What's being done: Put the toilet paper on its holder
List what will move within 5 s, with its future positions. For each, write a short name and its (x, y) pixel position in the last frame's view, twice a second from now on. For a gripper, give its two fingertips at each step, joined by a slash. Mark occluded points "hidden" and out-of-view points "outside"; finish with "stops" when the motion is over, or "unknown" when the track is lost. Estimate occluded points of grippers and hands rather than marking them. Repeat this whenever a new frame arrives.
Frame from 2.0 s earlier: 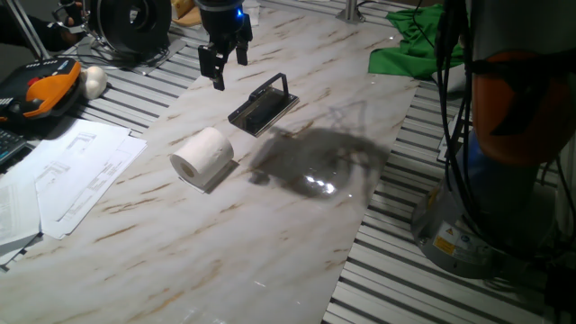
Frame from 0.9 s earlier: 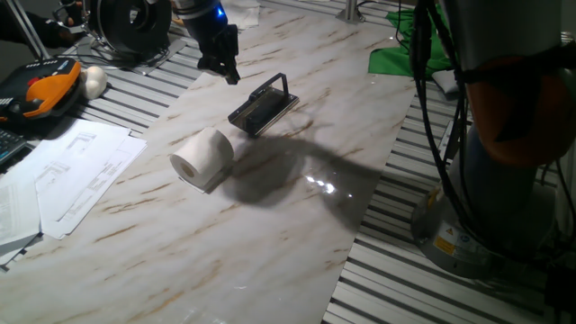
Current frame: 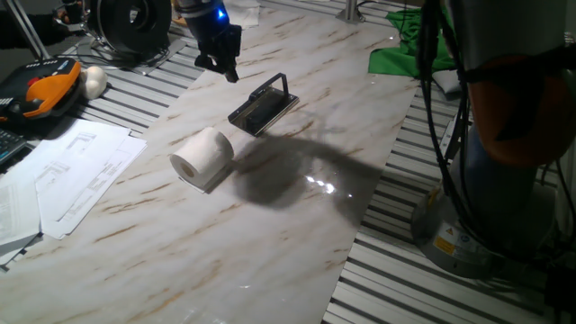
gripper: (233, 77)/(233, 77) (217, 72)/(217, 72) (216, 72)/(216, 72) (216, 72)/(216, 72) (216, 73)/(216, 72) (199, 83)/(215, 82) (181, 99)/(212, 102) (178, 112)/(217, 121) stops

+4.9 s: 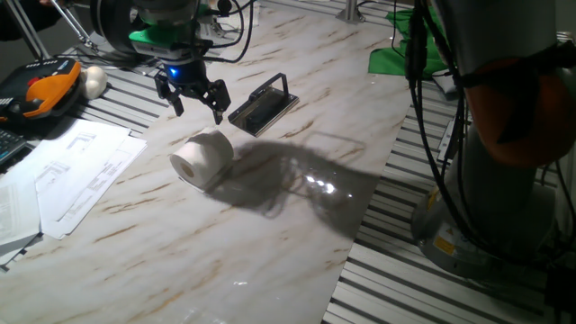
white toilet paper roll: (202, 157) (202, 157) (202, 157) (202, 157) (202, 157) (201, 158) (199, 159) (202, 152) (212, 139) (221, 125) (231, 114)
gripper: (180, 113)/(216, 121) (180, 115)/(214, 127) (179, 125)/(212, 138) (179, 132)/(210, 146) (181, 139)/(212, 153) (184, 144)/(212, 156) (187, 147)/(210, 155) (188, 136)/(210, 142) (202, 122)/(223, 128) (213, 110)/(234, 115) (224, 98)/(245, 104)

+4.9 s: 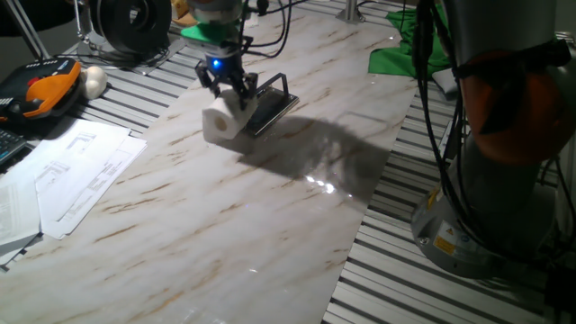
white toilet paper roll: (229, 114) (235, 113) (240, 110) (243, 111) (247, 109) (249, 105) (252, 101) (257, 96) (262, 90) stops
metal toilet paper holder: (264, 106) (266, 104) (270, 101) (271, 100) (274, 98) (275, 96) stops
gripper: (219, 102)/(240, 107) (226, 99)/(246, 105) (232, 97)/(252, 103) (234, 100)/(254, 106) (239, 97)/(260, 102) (240, 95)/(260, 102) (244, 87)/(264, 93) (249, 82)/(270, 88) (255, 76)/(276, 81) stops

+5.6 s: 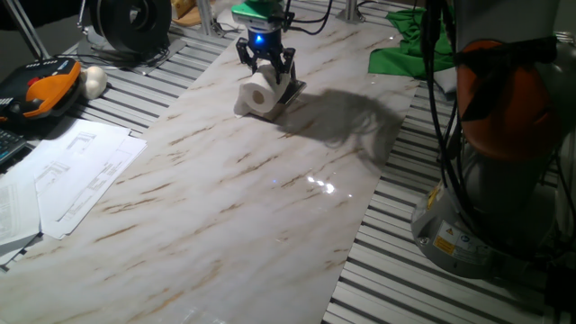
white toilet paper roll: (265, 87) (265, 87) (265, 88) (267, 87) (272, 84) (276, 80) (279, 77) stops
gripper: (256, 76)/(276, 81) (256, 77)/(276, 81) (256, 77)/(277, 80) (256, 78)/(277, 79) (262, 75)/(282, 77) (266, 68)/(286, 70) (272, 65)/(292, 67) (273, 65)/(293, 66) (272, 64)/(292, 66) (267, 61)/(292, 65) (259, 56)/(291, 60)

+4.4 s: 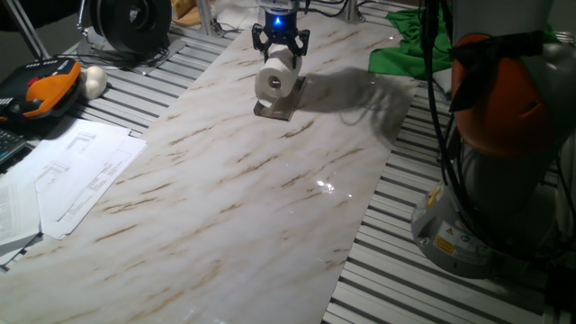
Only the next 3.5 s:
gripper: (267, 62)/(292, 65) (261, 57)/(293, 62) (250, 56)/(276, 58) (245, 59)/(261, 59) (252, 78)/(254, 78) (255, 83)/(255, 83) (257, 88)/(257, 88) (258, 88)/(258, 88)

